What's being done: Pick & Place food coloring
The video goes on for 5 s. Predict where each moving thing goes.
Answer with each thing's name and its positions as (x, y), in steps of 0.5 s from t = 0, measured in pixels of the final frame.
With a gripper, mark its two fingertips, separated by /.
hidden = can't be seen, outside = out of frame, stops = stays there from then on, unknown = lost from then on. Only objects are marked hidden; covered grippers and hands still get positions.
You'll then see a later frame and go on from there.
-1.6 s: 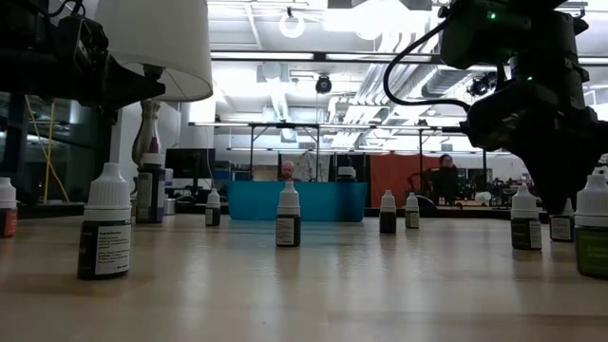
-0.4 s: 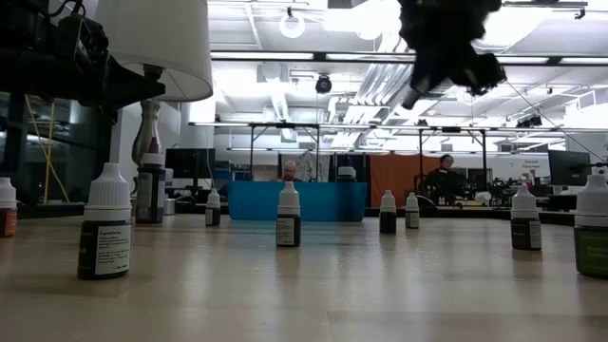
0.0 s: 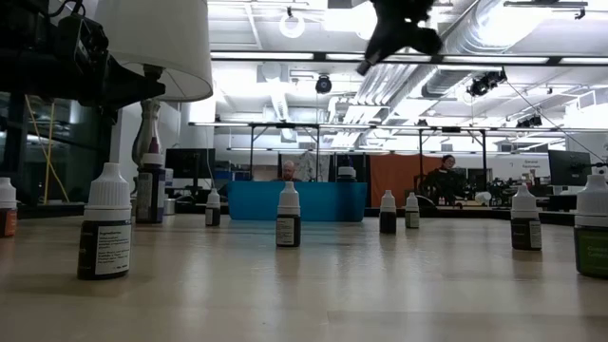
dark food coloring bottle with white cap: (369, 62) (353, 104) (342, 147) (343, 172) hidden hidden hidden hidden hidden hidden hidden
robot's right gripper: (364, 60)/(367, 64) (335, 89)/(339, 90) (336, 151)/(339, 151) (340, 182)/(345, 182) (341, 188)/(345, 188) (330, 183)/(334, 183) (314, 189)/(318, 190) (320, 200)/(323, 200) (328, 201)/(330, 200) (326, 200)/(328, 200) (322, 192)/(325, 191)

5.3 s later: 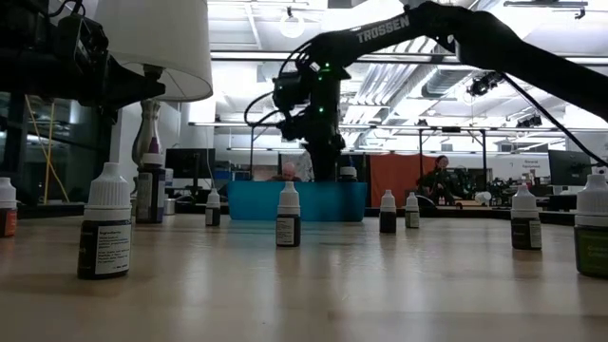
green-labeled food coloring bottle: (411, 211) (411, 211) (411, 211) (411, 211) (411, 211) (411, 211) (411, 211) (412, 211) (411, 206) (393, 173) (342, 127)
robot's right gripper: (321, 182)/(325, 183) (328, 148)/(331, 151) (361, 116)/(361, 122) (436, 139)/(427, 144) (430, 185)/(420, 186) (418, 202)/(409, 202) (416, 211)/(408, 211) (417, 212)/(411, 212) (416, 212)/(413, 212) (396, 171)/(394, 171) (344, 110)/(345, 111)

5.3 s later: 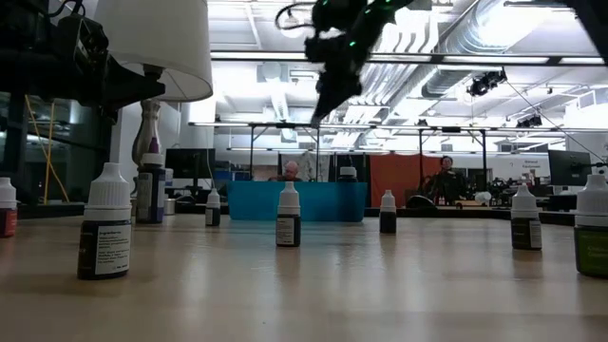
green-labeled food coloring bottle: (316, 120) (312, 159) (310, 183) hidden hidden hidden hidden hidden hidden hidden hidden
robot's right gripper: (316, 117)/(318, 118) (299, 160)/(301, 161) (312, 186)/(315, 187) (322, 199)/(325, 200) (321, 199)/(323, 200) (319, 199)/(321, 199) (319, 199)/(321, 199) (317, 198)/(322, 199) (311, 187)/(317, 189) (315, 140)/(318, 144) (373, 90)/(367, 100)

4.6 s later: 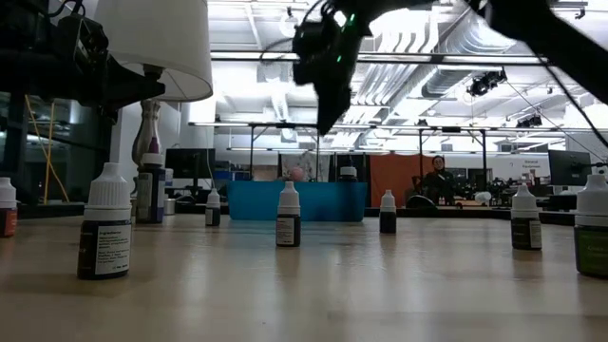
dark food coloring bottle with white cap: (525, 219) (525, 219) (525, 219) (525, 219) (525, 219) (525, 219) (512, 204) (381, 94) (306, 68) (305, 124) (305, 181)
robot's right gripper: (322, 128)/(323, 133) (395, 90)/(385, 100) (544, 138)/(517, 149) (570, 176)/(525, 184) (553, 221)/(507, 224) (545, 231)/(512, 232) (522, 216)/(504, 217) (373, 94)/(370, 100) (298, 73)/(302, 77) (282, 136)/(287, 139) (300, 183)/(306, 185)

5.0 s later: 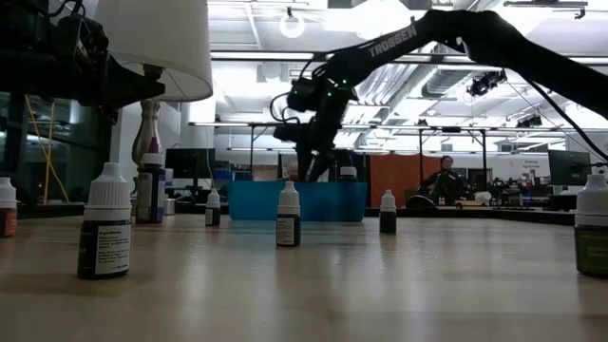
robot's right gripper: (300, 183)/(306, 185) (320, 193)/(326, 194) (332, 205)/(338, 206) (331, 205)/(340, 207) (326, 197)/(336, 199) (325, 161)/(333, 164) (357, 117)/(364, 119) (420, 84)/(422, 90) (546, 117)/(541, 125) (555, 150)/(535, 161) (450, 174)/(431, 175)

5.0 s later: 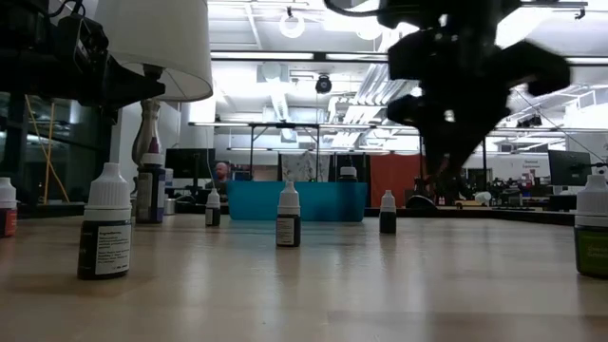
dark food coloring bottle with white cap: (388, 213) (388, 213) (388, 213) (388, 213) (388, 213) (388, 213) (388, 213) (358, 164) (321, 103) (316, 117) (319, 152)
robot's right gripper: (450, 174)/(431, 175) (390, 176)/(381, 177) (396, 180)/(386, 182) (398, 184)/(387, 186) (393, 204)/(382, 204) (394, 210)/(383, 211) (391, 211)/(387, 211) (375, 161)/(373, 163) (318, 90)/(321, 94) (289, 113)/(292, 115) (302, 157)/(306, 159)

